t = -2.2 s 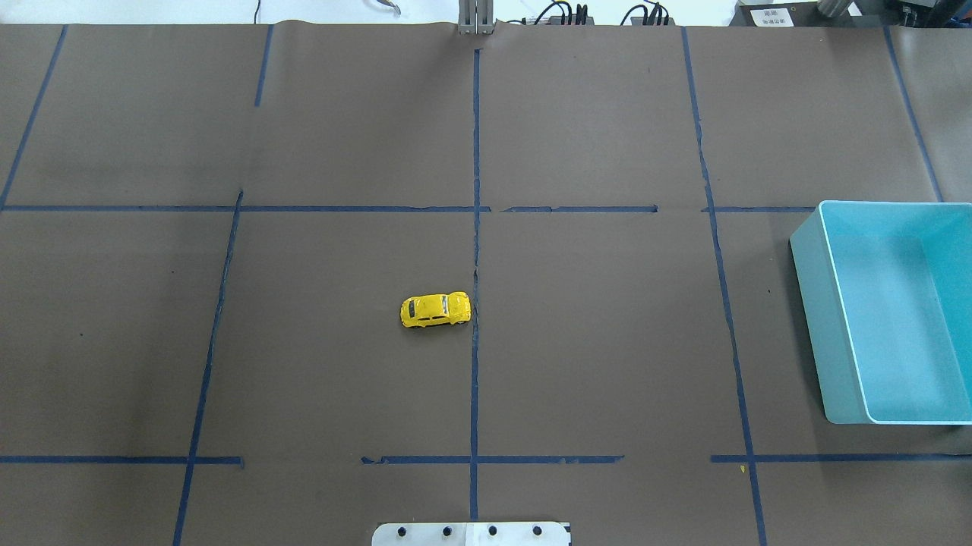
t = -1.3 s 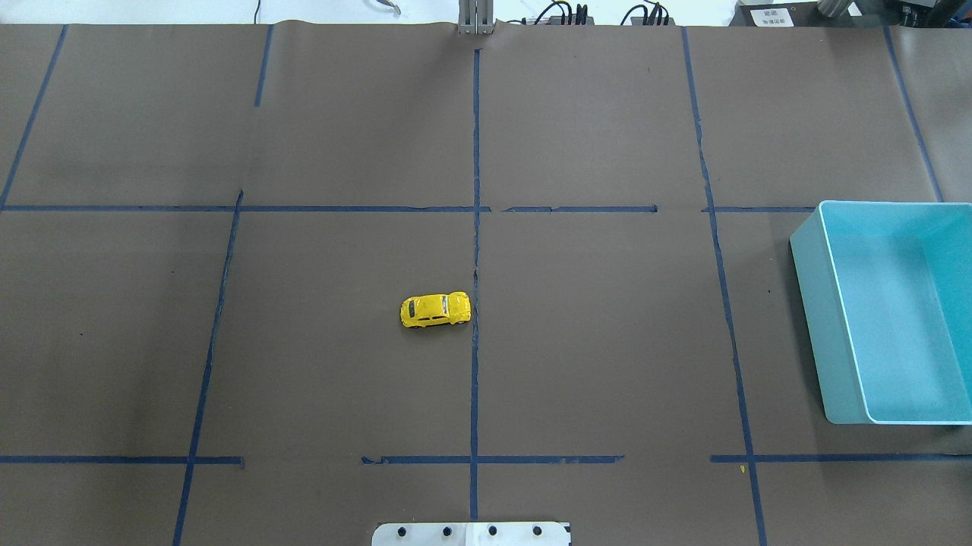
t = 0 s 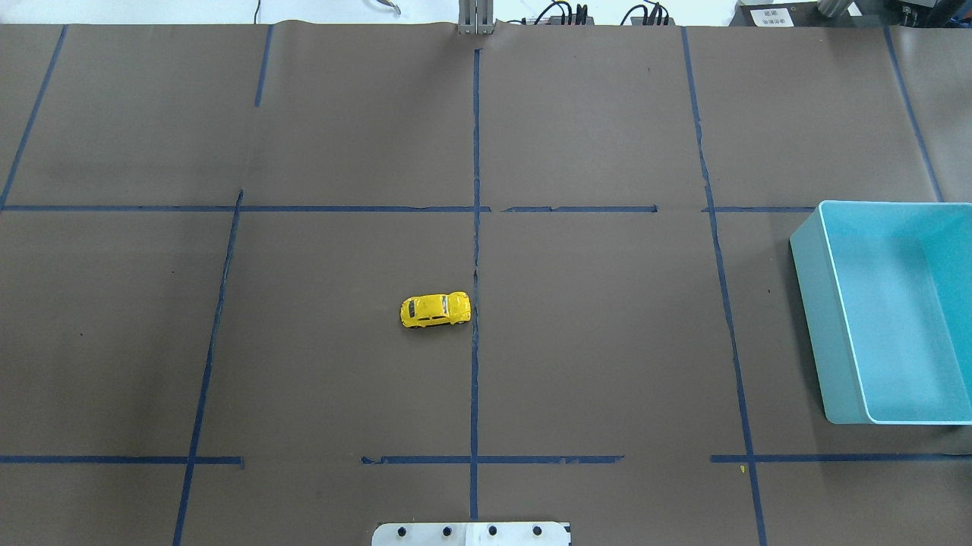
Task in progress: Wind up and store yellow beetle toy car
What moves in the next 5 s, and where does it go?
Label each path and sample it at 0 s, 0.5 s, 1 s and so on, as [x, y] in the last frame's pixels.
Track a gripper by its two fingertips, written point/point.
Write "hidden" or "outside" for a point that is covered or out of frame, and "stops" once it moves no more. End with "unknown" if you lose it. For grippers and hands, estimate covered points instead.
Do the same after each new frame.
robot's left gripper: outside outside outside [162, 191]/[169, 254] [279, 224]/[261, 287] [363, 236]/[350, 296] [417, 250]/[413, 307] [436, 277]/[432, 334] [433, 282]/[429, 337] [434, 278]/[430, 333] [442, 276]/[439, 329]

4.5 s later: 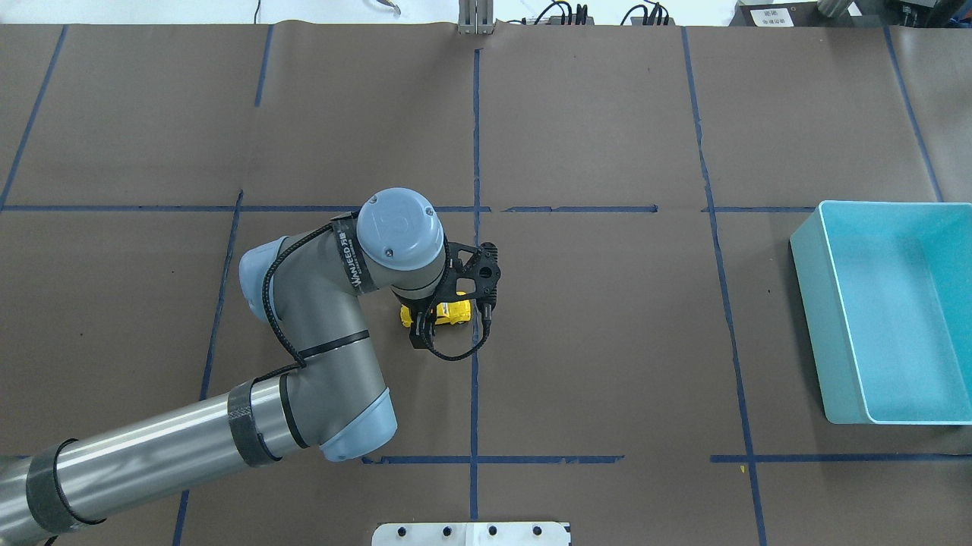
yellow beetle toy car: [436, 309] [436, 309] [436, 309] [436, 309] [436, 305] [436, 294] [440, 296] [441, 301] [428, 304] [415, 307] [400, 310]
robot's left gripper: [433, 278]/[429, 333] [442, 276]/[439, 329] [444, 280]/[441, 330] [441, 288]/[439, 327] [441, 293]/[440, 318] [443, 280]/[440, 306] [450, 283]/[446, 309] [451, 287]/[446, 312] [442, 290]/[437, 316] [429, 294]/[423, 320] [407, 298]/[402, 324]

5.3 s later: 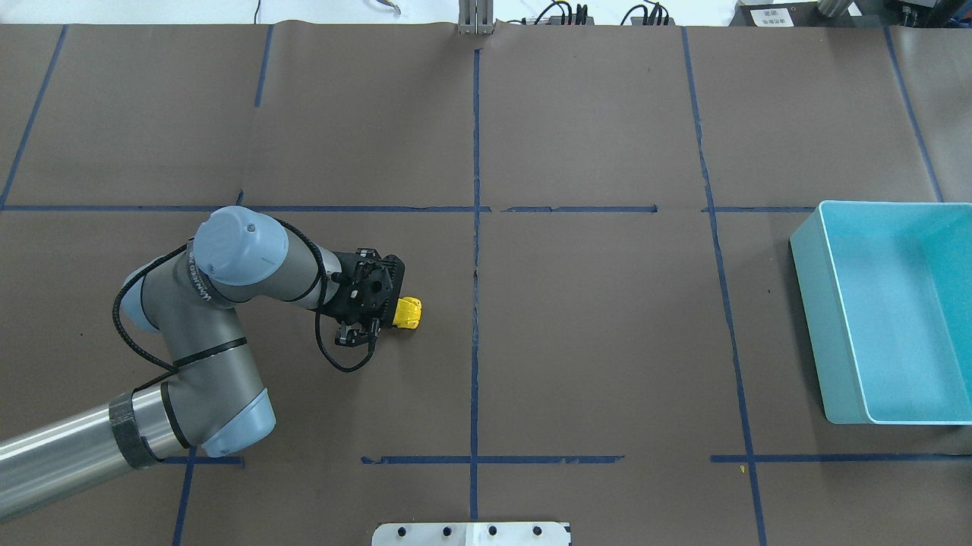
yellow beetle toy car: [386, 311] [349, 308] [335, 310] [366, 315] [565, 328] [657, 333] [721, 336] [768, 338] stops
robot's left gripper: [393, 299]/[387, 325] [358, 296]/[352, 322] [305, 296]/[298, 322] [265, 276]/[251, 330] [242, 262]/[229, 316] [215, 234]/[216, 287] [149, 220]/[167, 268] [43, 175]/[93, 211] outside outside outside

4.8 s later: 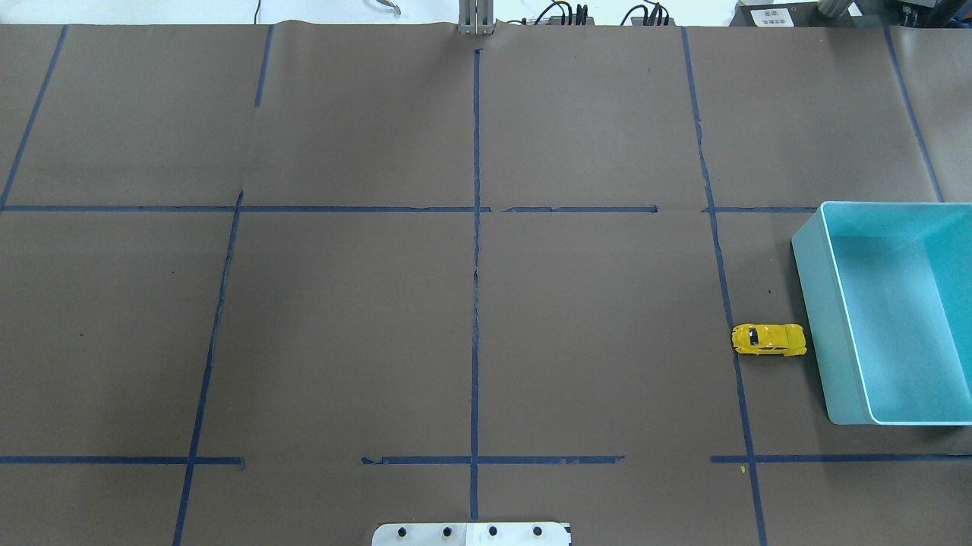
robot's right gripper: outside [928, 216]/[958, 200] [848, 225]/[877, 196] [798, 254]/[826, 211] [771, 325]/[790, 273] [773, 385]/[782, 329] [779, 403]/[781, 345] [776, 404]/[774, 346] [782, 393]/[777, 336] [770, 387]/[765, 331] [765, 376]/[759, 324]

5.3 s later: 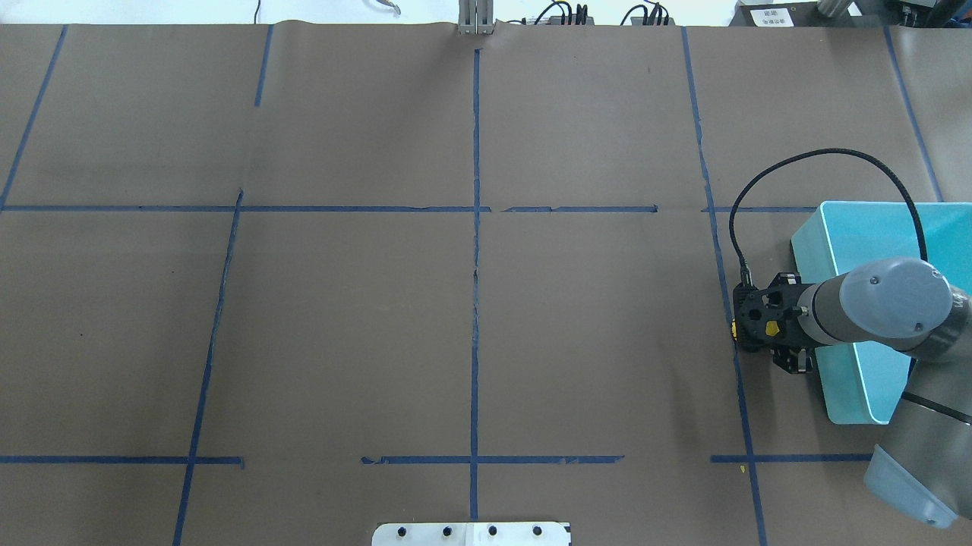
yellow beetle toy car: [768, 329] [809, 315] [850, 300] [879, 299] [895, 312] [905, 322] [897, 324] [890, 326] stops
robot's right gripper: [763, 360]/[760, 327] [780, 345]/[778, 316] [834, 316]/[827, 284] [891, 335]/[883, 304] [901, 349]/[894, 321] [901, 353]/[895, 325] [903, 367]/[892, 320] [923, 367]/[911, 310] outside outside outside

